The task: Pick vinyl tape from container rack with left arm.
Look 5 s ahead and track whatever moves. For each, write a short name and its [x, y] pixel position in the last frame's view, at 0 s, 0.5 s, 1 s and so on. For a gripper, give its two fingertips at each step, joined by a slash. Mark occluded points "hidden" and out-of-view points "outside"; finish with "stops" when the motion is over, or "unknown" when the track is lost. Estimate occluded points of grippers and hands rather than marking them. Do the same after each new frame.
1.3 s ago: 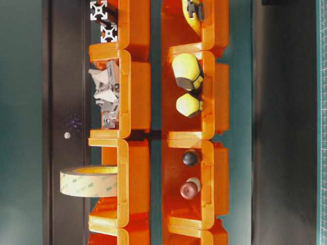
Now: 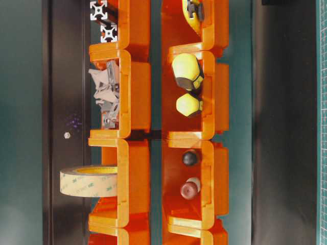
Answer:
red vinyl tape roll: [106, 243] [106, 243] [106, 243] [97, 243] [89, 242] hidden [132, 205] [171, 197] [241, 182] [311, 167] hidden
black robot gripper: outside outside outside outside outside outside [128, 220]/[146, 238] [169, 212]/[185, 229] [243, 197]/[254, 213] [317, 182]/[323, 197] [322, 169]/[326, 208]

